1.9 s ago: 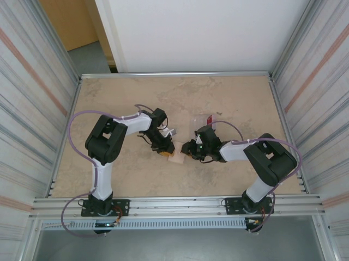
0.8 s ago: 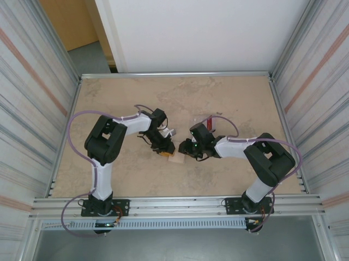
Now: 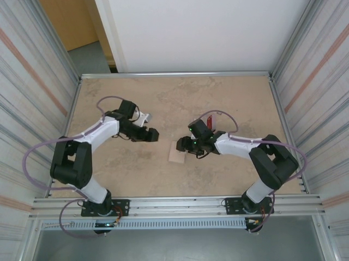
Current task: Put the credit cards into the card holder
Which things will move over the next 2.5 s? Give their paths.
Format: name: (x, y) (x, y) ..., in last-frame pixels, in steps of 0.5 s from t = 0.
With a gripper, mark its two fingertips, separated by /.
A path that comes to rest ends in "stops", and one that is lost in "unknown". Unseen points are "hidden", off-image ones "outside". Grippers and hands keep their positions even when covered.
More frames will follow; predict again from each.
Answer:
pink card holder: (178, 152) (171, 153) stops
robot's left gripper: (148, 140)/(158, 140) (122, 126)/(138, 129) (118, 125)/(135, 132) (116, 124)/(132, 130) (113, 120)/(130, 125) (111, 120)/(128, 122)
robot's right gripper: (178, 147)/(188, 149) (168, 142)/(178, 142) (199, 119)/(219, 119) (237, 119)/(256, 123) (240, 123)/(258, 127) (239, 123)/(257, 127)

